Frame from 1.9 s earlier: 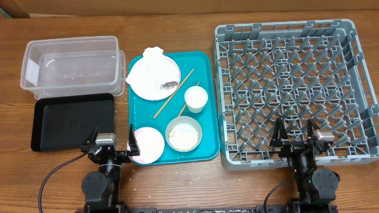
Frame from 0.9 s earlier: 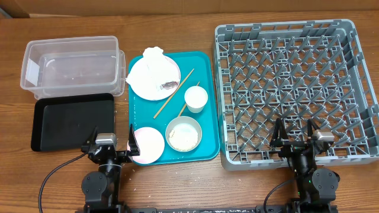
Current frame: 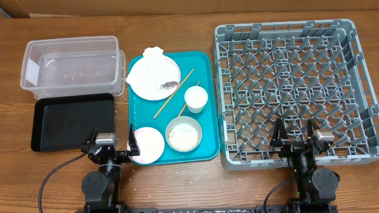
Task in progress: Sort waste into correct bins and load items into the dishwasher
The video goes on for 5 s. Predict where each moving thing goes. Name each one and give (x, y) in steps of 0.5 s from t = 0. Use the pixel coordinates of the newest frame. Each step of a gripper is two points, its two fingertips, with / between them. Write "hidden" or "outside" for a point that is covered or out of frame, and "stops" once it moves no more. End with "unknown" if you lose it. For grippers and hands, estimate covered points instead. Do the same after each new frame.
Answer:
crumpled white napkin: (149, 70) (149, 70) (149, 70) (149, 70) (149, 70) (149, 70) (149, 70) (149, 70) (150, 75) (135, 73) (115, 70)
small foil wrapper: (169, 85) (169, 85) (169, 85) (169, 85) (169, 85) (169, 85) (169, 85) (169, 85) (162, 87) (146, 82) (128, 76)
robot's left gripper: (99, 127)/(131, 125) (98, 127)/(130, 125) (95, 120)/(129, 120) (88, 110)/(125, 111) (94, 66)/(130, 70) (121, 50)/(151, 56) (132, 60)/(158, 57) (139, 74)/(163, 67) (150, 78)/(157, 76) (152, 58)/(152, 58) (91, 43)/(91, 43)
robot's right gripper: (279, 118)/(308, 119) (279, 118)/(308, 119) (277, 119)/(306, 119) (289, 117)/(323, 114) (293, 105)/(329, 105) (283, 80)/(317, 83) (267, 86)/(296, 89) (266, 89)/(295, 93) stops

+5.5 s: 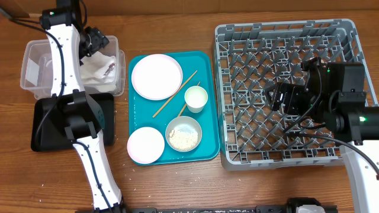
white cup: (196, 99) (196, 99) (196, 99) (196, 99) (196, 99) (196, 99) (197, 95) (199, 95) (195, 77) (198, 45) (199, 47)
robot's left gripper: (84, 64)/(103, 48) (64, 45)/(93, 28) (125, 51)/(154, 52) (175, 77)/(196, 85) (178, 84)/(194, 90) (177, 87)/(191, 91) (184, 89)/(190, 91) (190, 90)/(192, 91) (185, 81)/(185, 81) (186, 46)/(186, 46) (185, 44)/(185, 44)
robot's right gripper: (266, 92)/(294, 96) (266, 92)/(294, 96) (266, 91)/(294, 94) (266, 91)/(294, 94) (266, 91)/(294, 94) (264, 92)/(292, 96) (264, 91)/(292, 95) (264, 91)/(292, 95) (259, 86)/(285, 89) (237, 65)/(254, 63) (231, 66)/(244, 62)

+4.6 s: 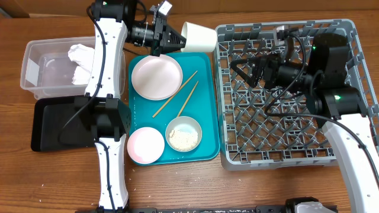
white cup: (199, 38) (199, 49) (201, 61) (201, 59) (206, 59) (222, 60) (239, 60) (244, 106) (248, 143) (246, 145) (244, 148)
robot's left gripper: (190, 43)/(190, 43) (185, 52)/(185, 52) (191, 65)/(191, 65) (192, 64)/(192, 64) (193, 63)/(193, 63) (193, 65)/(197, 58) (187, 55)/(194, 52) (164, 51)/(180, 50) (156, 52)/(174, 51) (158, 57)/(175, 57) (161, 71)/(182, 73)
robot's right gripper: (232, 65)/(247, 61) (230, 66)/(243, 62) (224, 67)/(233, 57) (205, 66)/(210, 55) (202, 67)/(206, 57) (205, 64)/(209, 55) (241, 60)/(249, 65) (245, 119)/(262, 126) (245, 135)/(264, 144) (239, 131)/(264, 140) (259, 91)/(288, 104)

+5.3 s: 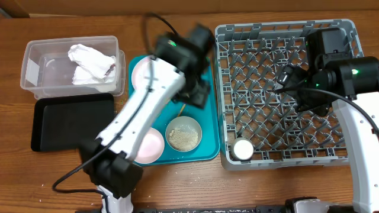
grey bowl: (184, 134) (184, 134) (182, 133) (180, 124) (170, 102) (132, 104) (95, 107) (87, 98) (91, 97) (98, 99) (132, 104)
white rice: (184, 138) (184, 138) (181, 137) (179, 129) (169, 108) (129, 109) (89, 116) (81, 121) (89, 124) stops
robot's left gripper: (180, 100)/(200, 105) (186, 121)/(202, 126) (190, 131)/(201, 139) (194, 136)/(194, 136) (194, 106)/(194, 106) (128, 93)/(128, 93) (95, 98)/(95, 98) (81, 90)/(81, 90) (79, 89)/(79, 89) (79, 90)/(79, 90) (102, 75)/(102, 75)

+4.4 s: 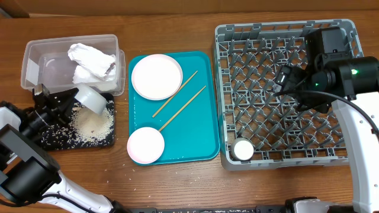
grey bowl: (91, 98) (125, 103) (160, 108) (181, 115) (183, 120) (183, 121) (183, 121) (183, 121) (180, 116) (174, 104) (184, 107)
wooden chopstick: (182, 109) (182, 109) (182, 109) (182, 109) hidden (181, 109) (181, 108) (181, 108) (179, 106) (175, 101) (176, 101)
robot's left gripper: (79, 90)/(79, 90) (87, 80)/(87, 79) (173, 97)/(173, 97) (196, 127)/(196, 127) (190, 125)/(196, 128) (164, 66)/(177, 68) (127, 47)/(153, 45) (105, 41)/(137, 37) (102, 41)/(133, 37) stops
robot's right gripper: (277, 86)/(308, 100) (277, 86)/(308, 99) (277, 85)/(307, 98) (277, 85)/(307, 97) (275, 81)/(306, 93) (252, 69)/(280, 77) (182, 91)/(208, 87) (182, 100)/(203, 98) (188, 113)/(200, 109) (191, 100)/(191, 100) (192, 86)/(192, 86)

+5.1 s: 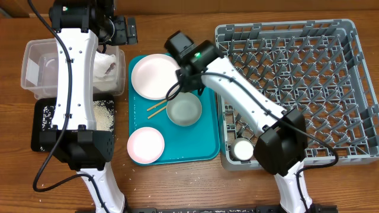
grey bowl: (184, 109) (186, 109) (186, 108) (198, 78) (236, 20) (248, 13) (250, 23) (246, 32) (236, 37) (232, 43) (232, 47)
robot's right gripper: (196, 82)/(197, 82) (196, 90)/(209, 88) (198, 104)/(205, 102) (201, 77)/(201, 76) (261, 25)/(261, 25) (264, 21)/(264, 21) (263, 29)/(263, 29) (256, 37)/(256, 37) (241, 44)/(244, 43) (233, 57)/(242, 53) (204, 63)/(231, 58)

